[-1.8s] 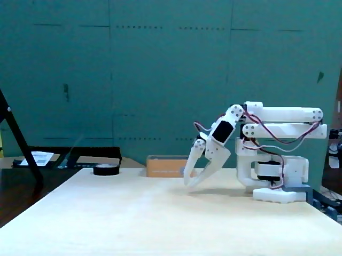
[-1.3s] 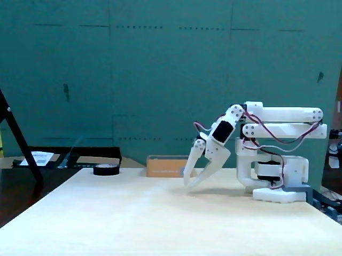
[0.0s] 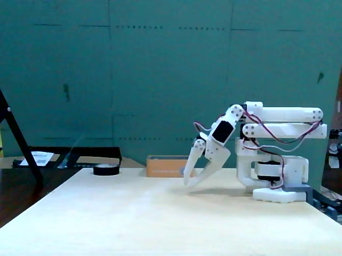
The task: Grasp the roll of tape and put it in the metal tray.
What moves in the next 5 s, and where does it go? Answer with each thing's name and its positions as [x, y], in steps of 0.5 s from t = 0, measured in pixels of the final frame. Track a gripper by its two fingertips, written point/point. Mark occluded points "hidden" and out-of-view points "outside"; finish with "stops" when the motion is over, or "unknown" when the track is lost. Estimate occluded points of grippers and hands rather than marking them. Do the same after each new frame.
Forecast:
white robot gripper: [185, 185]/[189, 188] [185, 185]/[189, 188] [185, 185]/[189, 188] [184, 181]/[187, 184] [175, 162]/[178, 165] [179, 96]/[180, 100] [154, 90]/[156, 94] [137, 113]/[140, 116] [125, 138]/[128, 141] [114, 158]/[117, 161] [110, 160]/[114, 163]

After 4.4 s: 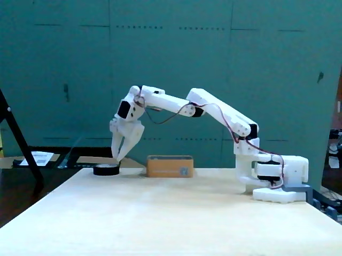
white robot gripper: [115, 158]/[118, 161] [110, 160]/[114, 163] [106, 161]/[111, 165] [106, 162]/[111, 166] [121, 159]/[125, 164] [107, 159]/[112, 167] [111, 164]/[118, 170] [112, 165]/[119, 171] [112, 165]/[119, 171] [110, 163]/[117, 170] [114, 167]/[119, 171]

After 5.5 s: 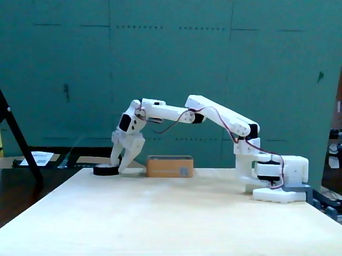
white robot gripper: [113, 166]/[120, 171] [121, 154]/[123, 156] [96, 55]/[97, 60] outside [188, 78]/[190, 83] [184, 166]/[188, 170] [188, 178]/[193, 181] [193, 190]/[198, 193] [194, 191]/[199, 195] [193, 191]/[196, 195] [193, 191]/[196, 195]

